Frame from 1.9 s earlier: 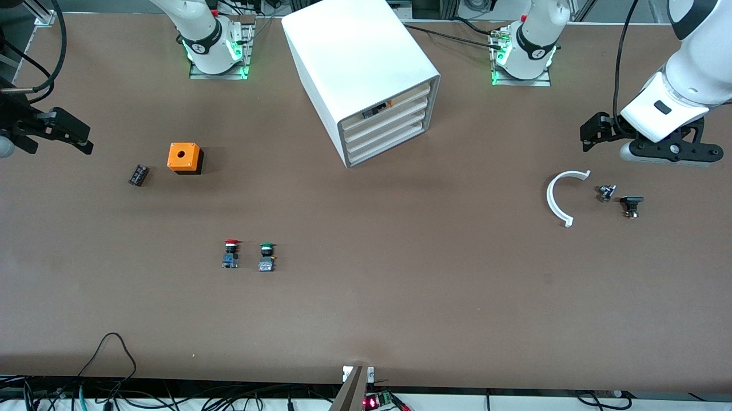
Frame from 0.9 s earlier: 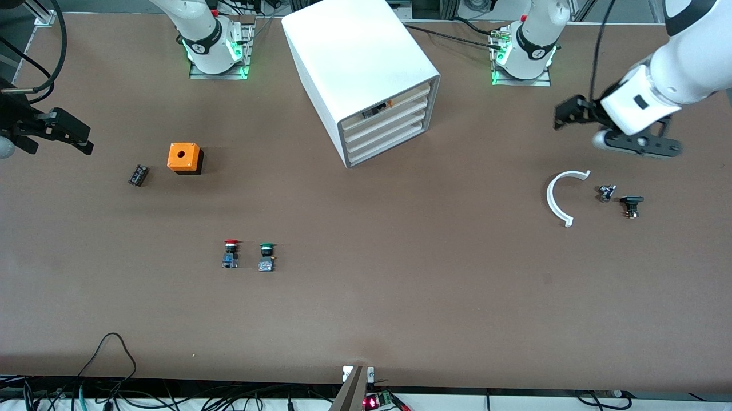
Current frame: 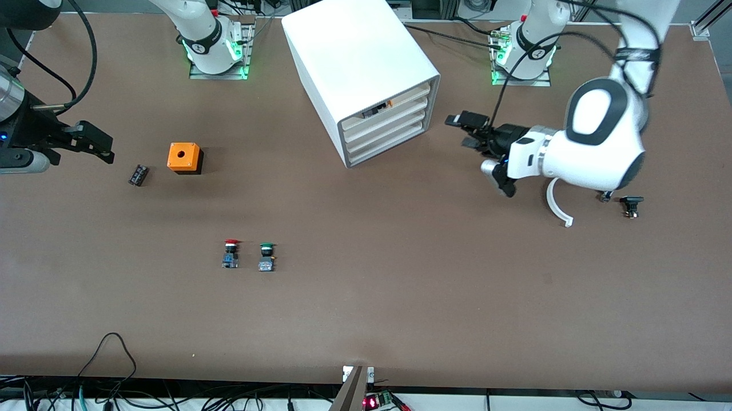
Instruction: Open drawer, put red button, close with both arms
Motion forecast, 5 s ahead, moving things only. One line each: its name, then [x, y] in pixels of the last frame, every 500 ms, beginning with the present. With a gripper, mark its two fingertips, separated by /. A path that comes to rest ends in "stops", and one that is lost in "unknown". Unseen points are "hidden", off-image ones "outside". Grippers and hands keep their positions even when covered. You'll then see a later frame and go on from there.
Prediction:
red push button: [231, 253] [231, 253] [231, 253] [231, 253] [231, 253] [231, 253] [231, 253] [231, 253] [231, 253] [229, 244] [266, 224]
white drawer: [375, 100] [375, 100] [375, 100] [375, 100] [375, 100] [377, 103] [382, 110] [390, 122] [398, 133] stops
robot's left gripper: [446, 120]/[461, 140] [428, 119]/[436, 140] [406, 113]/[412, 132] [399, 112]/[402, 127] [394, 112]/[396, 118] [395, 113]/[395, 117] [403, 122]/[404, 125] [413, 133]/[414, 136] [421, 149]/[421, 152] [424, 153]/[424, 158] [447, 149]/[448, 169]
robot's right gripper: [60, 160]/[109, 159] [87, 166]/[134, 163] [133, 196]/[175, 191] [157, 223]/[194, 218] [181, 246]/[215, 242] [205, 257]/[237, 252] [214, 260]/[244, 256] [224, 263]/[235, 261] [224, 263]/[235, 261] [223, 255]/[235, 253] [239, 240]/[252, 241]

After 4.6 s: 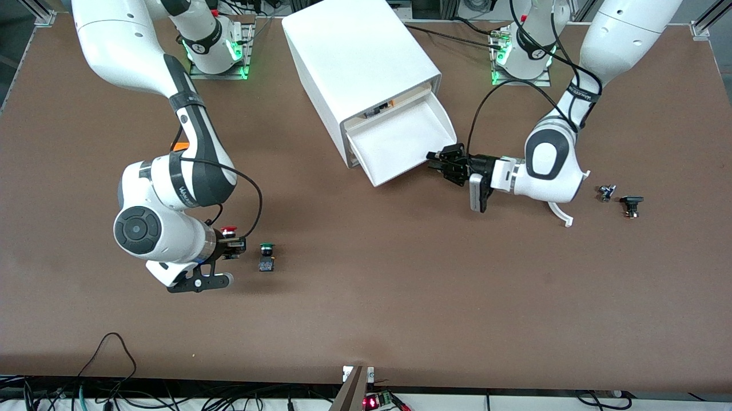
red push button: [229, 242] [276, 220] [322, 197] [379, 171] [389, 167] [394, 165] [397, 164] [397, 164] [396, 163] [387, 150] [378, 136]
white drawer: [400, 137] [400, 137] [400, 137] [400, 137] [400, 137] [400, 137] [400, 137] [400, 137] [400, 136] [391, 123] [382, 110]
robot's left gripper: [426, 156]/[427, 163] [454, 147]/[456, 169] [475, 140]/[493, 155] [505, 162]/[539, 166] [509, 185]/[544, 182] [501, 184]/[536, 182] [498, 188]/[532, 183] [456, 195]/[486, 185] [413, 182]/[443, 172] [403, 179]/[432, 168] [387, 158]/[417, 149]
robot's right gripper: [223, 252]/[236, 251] [250, 235]/[263, 237] [307, 205]/[319, 210] [360, 176]/[370, 184] [387, 162]/[395, 171] [389, 160]/[398, 173] [371, 167]/[391, 193] [307, 209]/[337, 229] [217, 230]/[253, 242] [136, 230]/[175, 233] [99, 201]/[142, 203]

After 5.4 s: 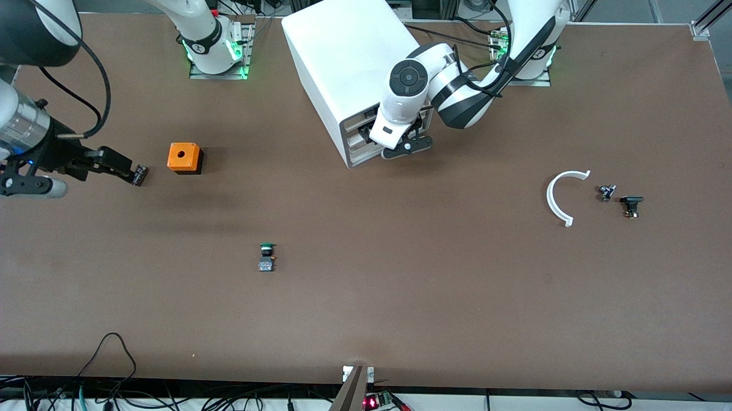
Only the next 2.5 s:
robot's left gripper: [375, 140]/[404, 132] [373, 136]/[402, 128] [399, 157]/[430, 149] [454, 175]/[491, 179] [525, 175]/[566, 189] [581, 162]/[625, 174]
robot's right gripper: [86, 176]/[130, 178] [75, 169]/[120, 171] [76, 170]/[121, 172] [66, 151]/[115, 152] [55, 146]/[103, 150] [54, 150]/[102, 152]

